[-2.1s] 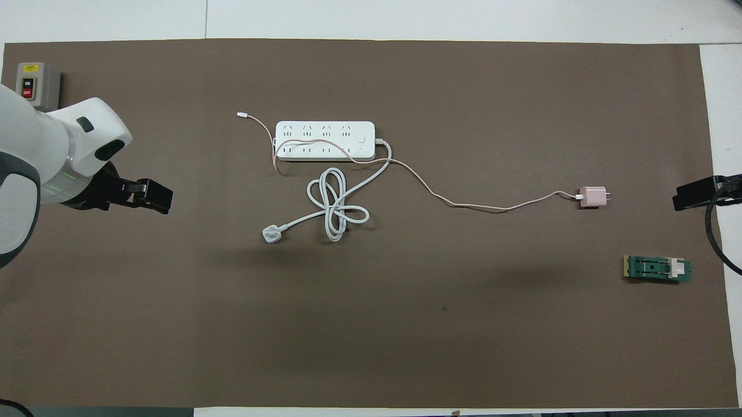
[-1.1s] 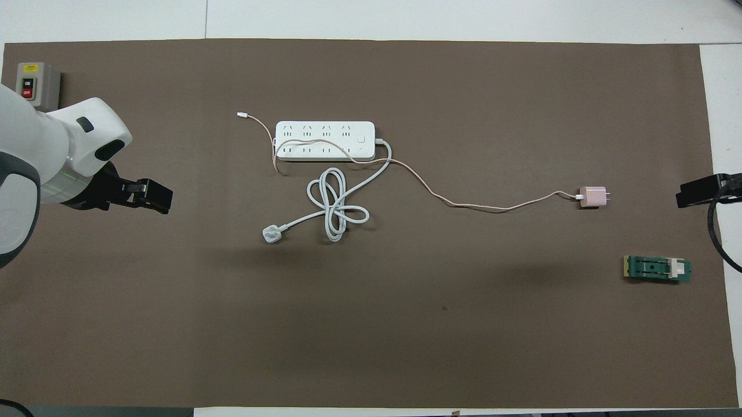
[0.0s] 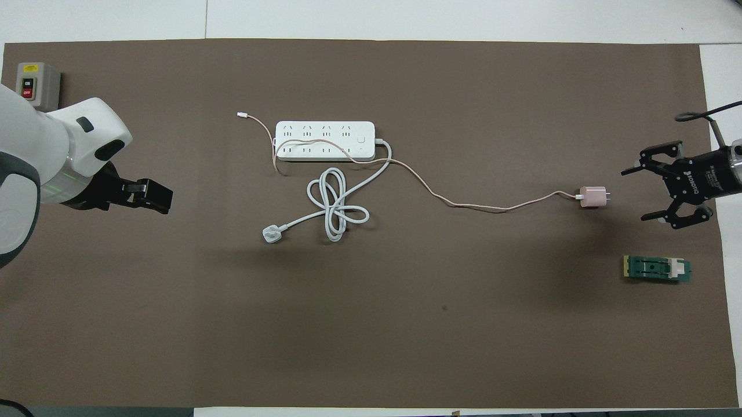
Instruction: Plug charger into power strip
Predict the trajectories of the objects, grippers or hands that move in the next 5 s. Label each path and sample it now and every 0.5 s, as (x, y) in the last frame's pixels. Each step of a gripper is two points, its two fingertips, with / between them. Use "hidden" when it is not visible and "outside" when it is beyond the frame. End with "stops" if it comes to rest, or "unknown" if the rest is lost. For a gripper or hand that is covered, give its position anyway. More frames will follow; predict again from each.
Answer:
pink charger: (594, 197) (594, 197) (594, 197) (594, 197) (593, 196) (592, 194) (588, 189) (563, 164) (500, 153) (430, 146) (376, 146)
robot's left gripper: (163, 207)/(108, 204) (163, 207)/(108, 204) (163, 207)/(108, 204) (163, 207)/(108, 204) (163, 207)/(108, 204) (167, 206)/(111, 204) (217, 187)/(180, 193) (231, 153)/(214, 165) (266, 136)/(261, 143) (308, 131)/(306, 138) (353, 140)/(354, 150)
robot's right gripper: (642, 215)/(624, 174) (616, 215)/(604, 175) (608, 215)/(597, 176) (606, 213)/(596, 175) (598, 214)/(589, 177) (590, 205)/(585, 185) (587, 200)/(582, 180) (561, 175)/(555, 153) (498, 164)/(492, 139) (424, 159)/(420, 134) (375, 161)/(372, 135)

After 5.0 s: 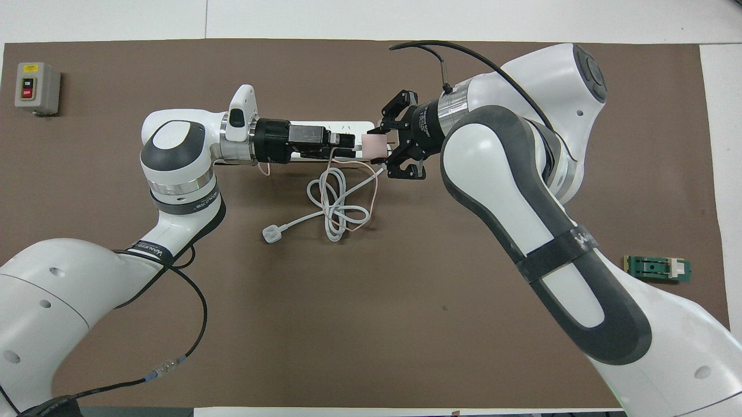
pink charger: (374, 146) (368, 147) (366, 146) (366, 146) (366, 145) (366, 145) (366, 144) (366, 142) (365, 140) (313, 136) (247, 137)
robot's left gripper: (353, 140)/(354, 150) (352, 148)/(355, 159) (354, 140)/(356, 154) (357, 137)/(359, 153) (365, 140)/(365, 154) (368, 142)/(368, 152) (370, 143)/(370, 151) (369, 144)/(369, 149) (369, 142)/(368, 147) (347, 143)/(346, 145) (234, 145)/(231, 144)
robot's right gripper: (375, 161)/(372, 135) (366, 161)/(364, 136) (367, 159)/(364, 134) (366, 159)/(364, 134) (367, 158)/(364, 133) (367, 158)/(364, 133) (367, 158)/(364, 133) (366, 157)/(364, 131) (370, 161)/(368, 123) (386, 151)/(385, 100) (451, 124)/(450, 69)

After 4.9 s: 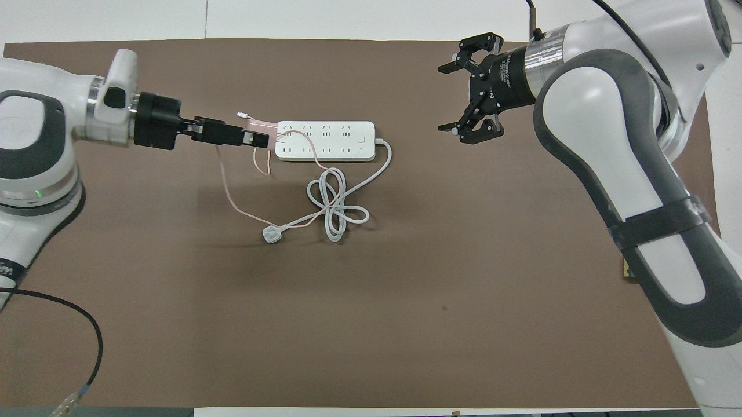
pink charger: (263, 133) (199, 149) (245, 123) (262, 119) hidden hidden hidden hidden hidden hidden hidden
robot's left gripper: (267, 140)/(264, 140) (192, 160)/(187, 155) (247, 135)/(240, 123) (256, 130)/(250, 116) (268, 138)/(266, 125) (276, 138)/(275, 124) (278, 140)/(277, 127) (278, 145)/(277, 131) stops
robot's right gripper: (442, 126)/(442, 72) (490, 122)/(481, 67) (569, 133)/(538, 90) (661, 131)/(609, 120) (734, 174)/(669, 176) (736, 191)/(673, 194) (741, 192)/(676, 194) (739, 192)/(674, 194) (740, 192)/(675, 194) outside/(678, 194) outside/(683, 194)

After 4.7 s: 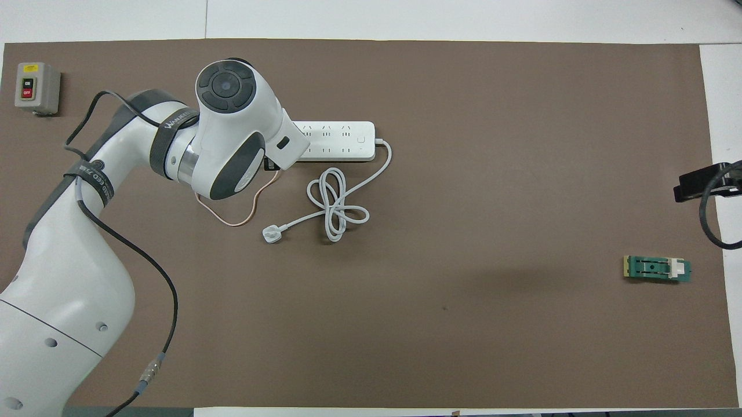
robot's left gripper: (279, 150)/(279, 137) (277, 151)/(277, 138) (280, 154)/(280, 141) (280, 154)/(280, 142) (280, 154)/(279, 142) (281, 153)/(280, 141) (281, 153)/(280, 141) (281, 154)/(281, 142) (281, 154)/(281, 142) (288, 164)/(285, 125) (286, 155)/(280, 112)

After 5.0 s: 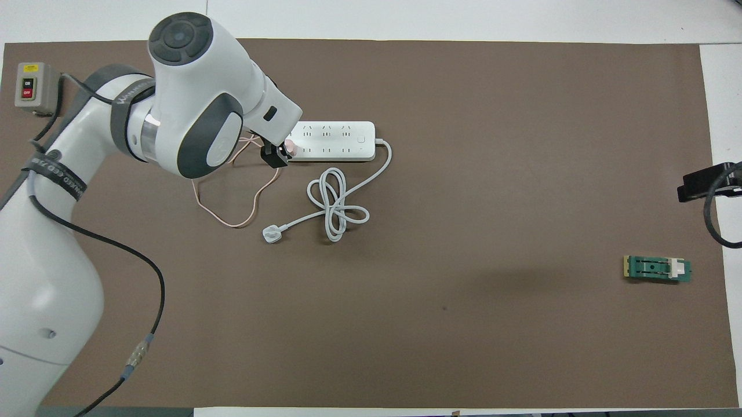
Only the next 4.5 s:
robot's left gripper: (286, 155)/(279, 112) (253, 155)/(231, 111) (183, 160)/(140, 125) (170, 147)/(107, 149) (150, 172)/(84, 178) (161, 198)/(96, 203) (132, 198)/(69, 199) stops

